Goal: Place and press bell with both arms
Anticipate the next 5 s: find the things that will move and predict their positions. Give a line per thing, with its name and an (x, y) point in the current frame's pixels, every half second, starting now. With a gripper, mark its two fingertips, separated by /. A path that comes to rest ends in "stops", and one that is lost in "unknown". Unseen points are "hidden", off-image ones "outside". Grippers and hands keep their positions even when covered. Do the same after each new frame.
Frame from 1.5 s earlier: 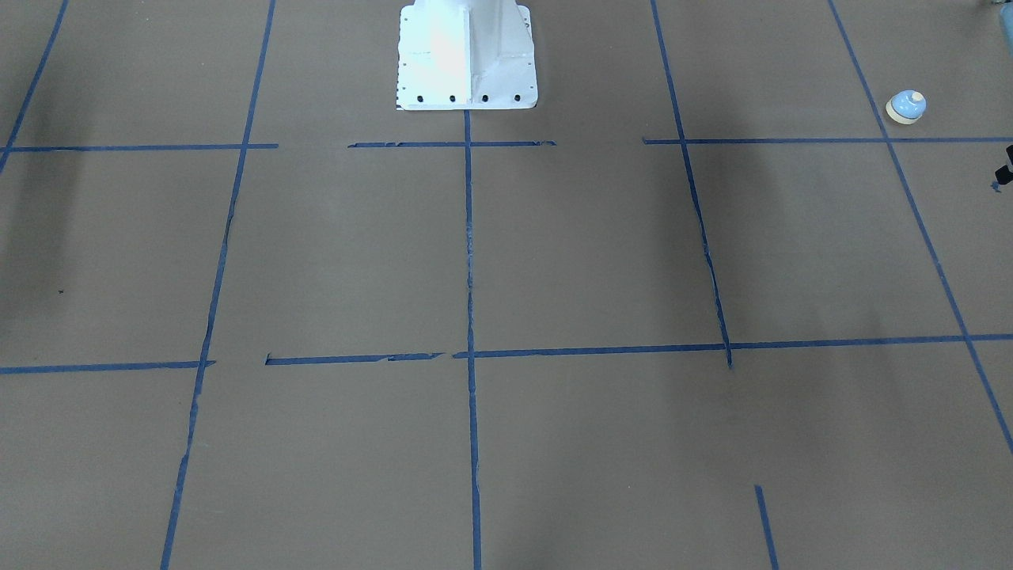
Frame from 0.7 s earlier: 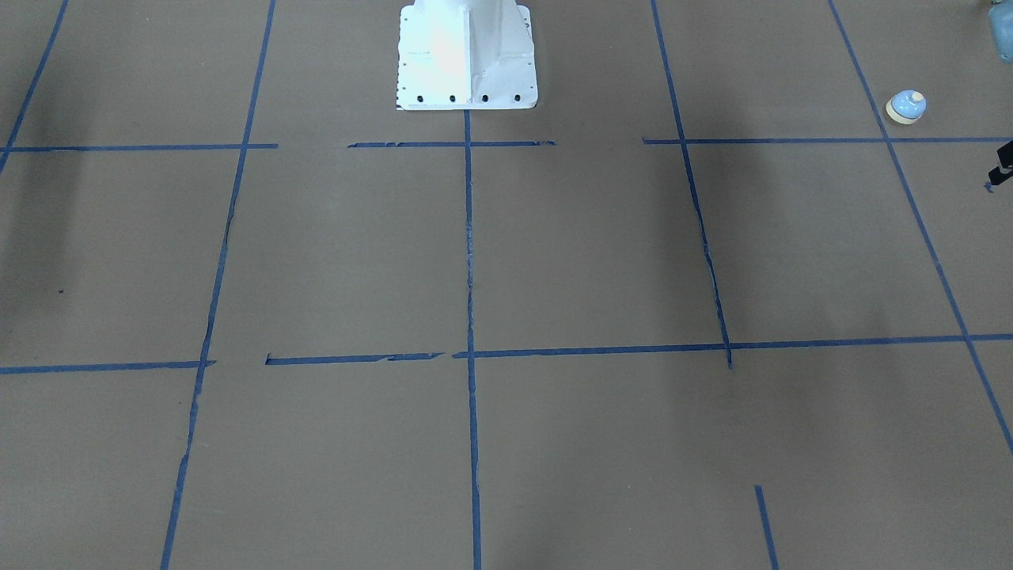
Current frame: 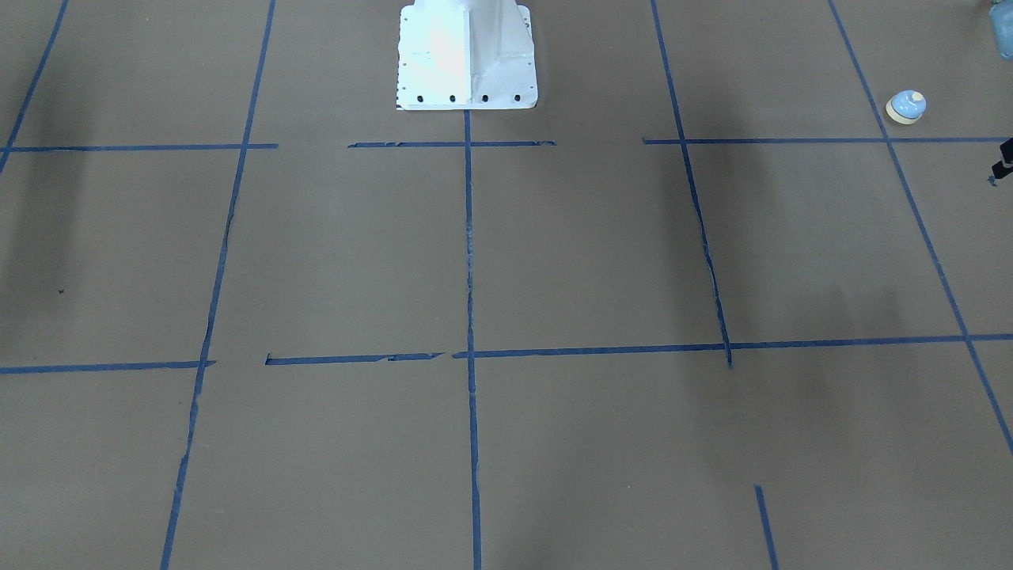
light blue bell: (905, 106) (905, 106) (905, 106) (905, 106) (905, 106) (905, 106) (905, 106) (905, 106) (905, 106) (907, 107) (854, 132)
robot's left gripper: outside/(999, 172) outside/(999, 174) outside/(992, 178) outside/(956, 180) (971, 159)/(920, 156) (943, 130)/(897, 129) (938, 115)/(893, 113) (929, 109)/(885, 106) (932, 108)/(888, 105) (932, 107)/(891, 105) (915, 114)/(885, 110)

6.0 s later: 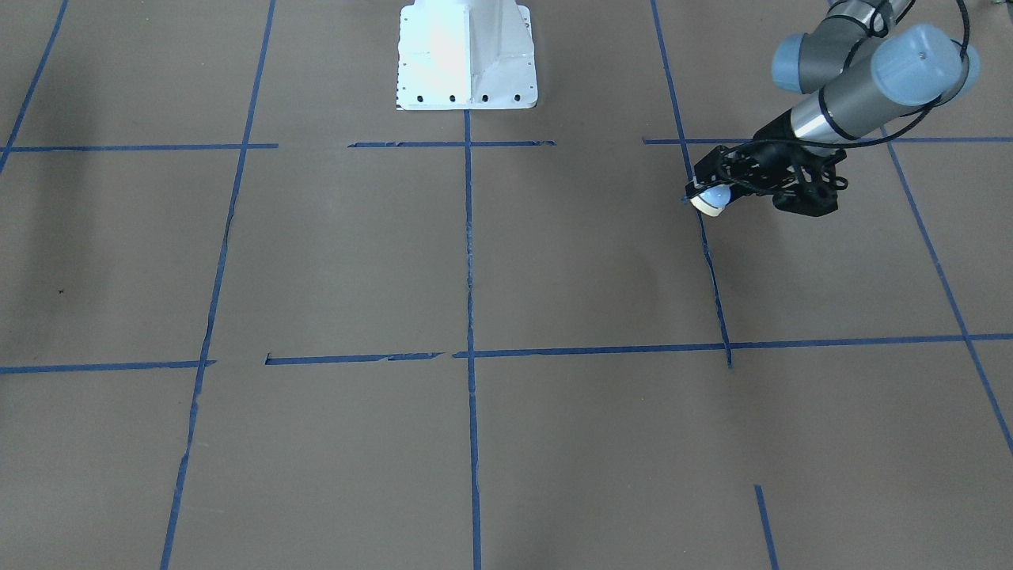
light blue bell: (711, 198) (618, 222) (555, 247) (511, 272) (472, 296) stops
robot's left gripper: (724, 198)/(693, 191) (635, 220)/(599, 217) (550, 254)/(511, 255) (504, 281)/(464, 284) (492, 291)/(453, 295) (491, 291)/(452, 295) (492, 290)/(449, 294) (485, 294)/(434, 296) (490, 292)/(429, 293) (585, 255)/(527, 254) (644, 230)/(590, 231)
robot's right gripper: outside outside outside outside outside outside outside outside (73, 202)/(11, 213) (268, 221)/(204, 227) (417, 279)/(370, 272)

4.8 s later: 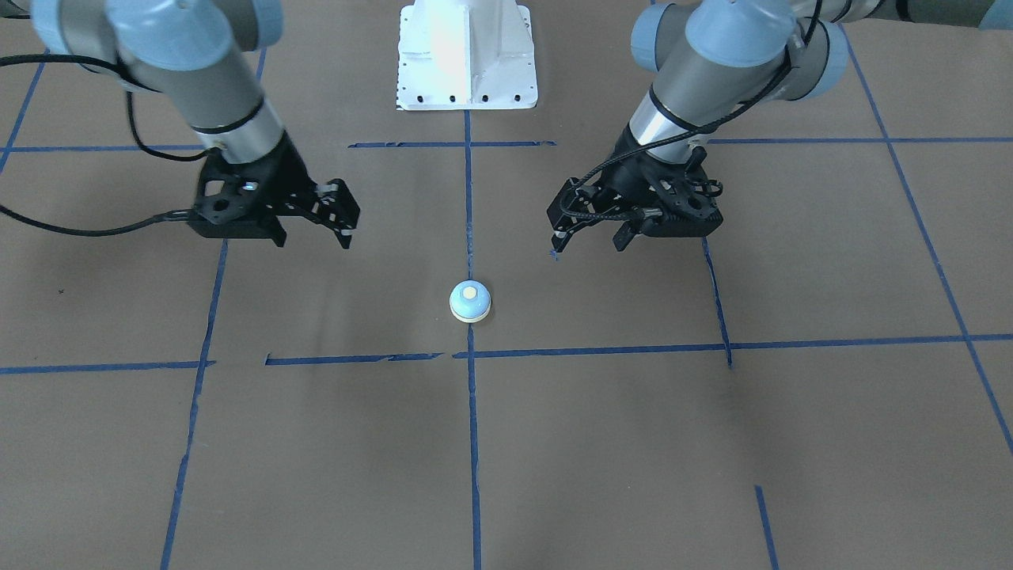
robot's left gripper: (615, 246)/(559, 246) (654, 223)/(600, 224) (654, 221)/(601, 223) (653, 221)/(600, 223) (654, 220)/(600, 222) (653, 220)/(600, 222) (654, 219)/(601, 221) (706, 212)/(653, 210) (872, 200)/(814, 188) outside/(974, 172) outside
robot's right gripper: (353, 245)/(293, 243) (454, 302)/(427, 296) (463, 299)/(463, 299) (470, 289)/(470, 289) (467, 293)/(467, 293) (466, 286)/(466, 286) (367, 254)/(367, 254) (200, 240)/(182, 238) outside outside outside

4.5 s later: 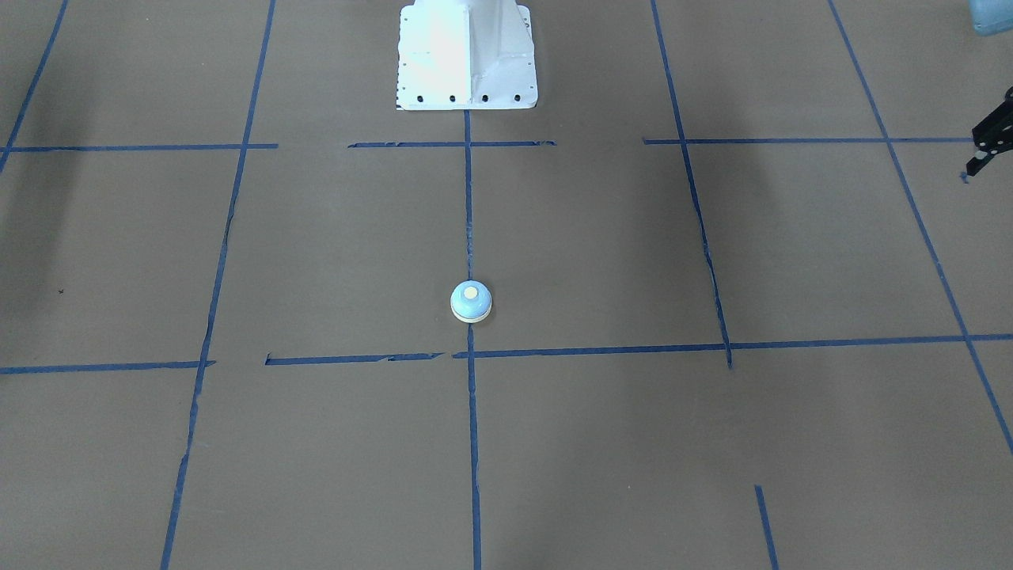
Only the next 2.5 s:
robot's left gripper: outside/(967, 173) outside outside/(1006, 114) outside/(992, 112) outside/(992, 116) outside/(975, 114)

